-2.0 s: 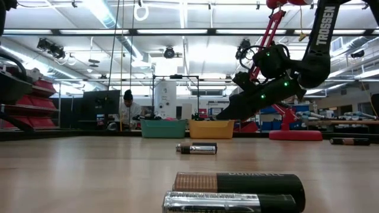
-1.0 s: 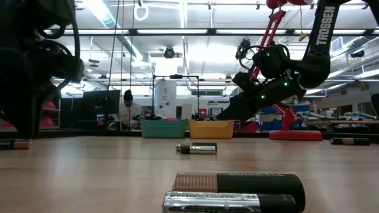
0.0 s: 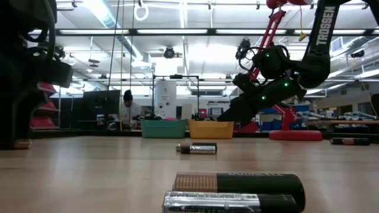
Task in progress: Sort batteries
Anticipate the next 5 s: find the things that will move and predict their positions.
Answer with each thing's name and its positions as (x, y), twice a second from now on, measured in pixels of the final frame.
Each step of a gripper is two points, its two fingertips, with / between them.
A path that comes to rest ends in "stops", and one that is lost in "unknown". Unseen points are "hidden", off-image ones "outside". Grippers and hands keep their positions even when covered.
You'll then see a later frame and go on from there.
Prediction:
black and copper battery: (11, 144) (15, 143) (56, 133) (126, 104) (143, 101) (158, 112) hidden hidden hidden hidden hidden
robot's left gripper: (20, 146)/(6, 147) (26, 148)/(23, 149) (62, 136)/(62, 136) (129, 104)/(131, 104) (146, 100)/(148, 100) (159, 109)/(164, 109) (157, 107)/(163, 107) (160, 111)/(163, 111) (166, 114)/(170, 113) (82, 134)/(82, 132) (47, 123)/(49, 122)
robot's right gripper: (217, 120)/(221, 117) (217, 120)/(221, 117) (218, 120)/(221, 117) (216, 117)/(220, 114) (208, 101)/(211, 101) (206, 98)/(208, 98) (206, 99)/(208, 100) (209, 94)/(205, 99) (214, 109)/(210, 113) (219, 108)/(213, 112) (220, 107)/(214, 112)

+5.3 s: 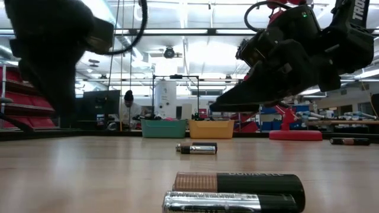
slim black and silver battery: hidden hidden hidden hidden hidden hidden hidden (25, 143) (110, 123) (183, 105) (196, 100)
robot's left gripper: (66, 117)/(70, 113) outside outside outside outside outside outside (21, 143)/(20, 145) (128, 133)/(129, 134) (187, 94)/(188, 93) (204, 100)/(205, 100)
robot's right gripper: (218, 102)/(212, 108) (216, 99)/(211, 105) (215, 97)/(210, 103) (215, 97)/(210, 103) (215, 97)/(210, 103) (215, 97)/(210, 103) (217, 102)/(212, 107) (217, 102)/(212, 107) (223, 115)/(217, 119) (229, 129)/(224, 132) (228, 130)/(224, 134)

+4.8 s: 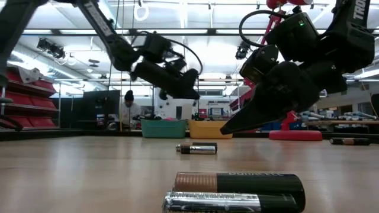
robot's left gripper: (198, 97)/(199, 96) (204, 100)/(207, 100) (199, 101)/(205, 100) (171, 81)/(172, 78) (98, 69)/(86, 58) outside outside outside outside outside outside
robot's right gripper: (227, 129)/(223, 132) (231, 137)/(228, 139) (230, 136)/(227, 139) (227, 135)/(225, 137) (227, 135)/(225, 136) (231, 131)/(227, 134) (231, 131)/(227, 133) (231, 131)/(227, 133) (228, 127)/(224, 130) (225, 125)/(222, 127) (219, 115)/(217, 118)

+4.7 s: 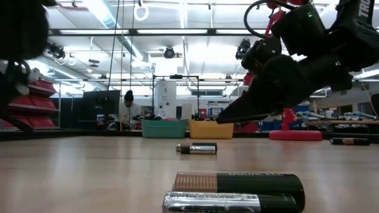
slim black and silver battery: hidden hidden hidden hidden hidden hidden (7, 144) (46, 136) (110, 124) (174, 111) (198, 112)
robot's left gripper: outside outside outside outside outside outside outside (103, 128)/(102, 130) (184, 115)/(185, 115) (197, 96)/(198, 96) (200, 108)/(202, 108)
robot's right gripper: (220, 118)/(218, 121) (219, 115)/(217, 119) (221, 116)/(218, 119) (221, 116)/(219, 119) (222, 116)/(219, 120) (222, 116)/(219, 120) (222, 116)/(219, 120) (222, 116)/(219, 120) (233, 137)/(229, 137) (227, 139)/(225, 138) (223, 139)/(223, 138)

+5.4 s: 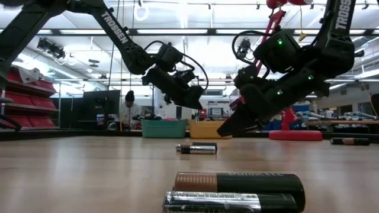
black and copper battery: (342, 141) (342, 141) (342, 141) (342, 141) (340, 141) (328, 139) (315, 137) (292, 133) (226, 122) (173, 113) hidden
robot's left gripper: (196, 107)/(202, 108) (204, 76)/(208, 75) (183, 89)/(187, 87) (184, 79)/(187, 74) (184, 78)/(187, 73) (183, 80)/(186, 77) (181, 84)/(184, 81) (177, 90)/(181, 88) (163, 77)/(168, 76) (154, 82)/(157, 81) (152, 85)/(156, 84)
robot's right gripper: (218, 133)/(221, 135) (224, 141)/(226, 142) (269, 137)/(267, 136) (326, 135)/(324, 133) (331, 136)/(332, 133) (348, 147)/(349, 142) (344, 146)/(344, 146) (283, 133)/(284, 133) (192, 108)/(193, 108) (168, 112)/(171, 112) (177, 102)/(182, 103)

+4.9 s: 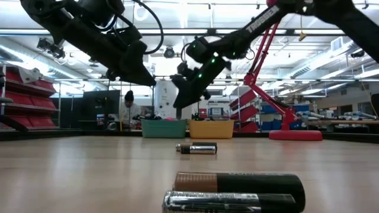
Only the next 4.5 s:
black and copper battery: hidden hidden hidden hidden hidden hidden hidden hidden (242, 70) (218, 55)
robot's left gripper: (152, 85)/(156, 84) (152, 84)/(156, 83) (158, 79)/(162, 77) (172, 82)/(175, 80) (177, 81)/(180, 81) (175, 87)/(177, 86) (172, 92)/(175, 91) (173, 90)/(176, 88) (181, 76)/(183, 72) (186, 52)/(190, 46)
robot's right gripper: (174, 106)/(179, 106) (216, 101)/(217, 102) (304, 108)/(298, 109) outside outside outside outside outside (256, 81)/(257, 81) (213, 51)/(213, 52)

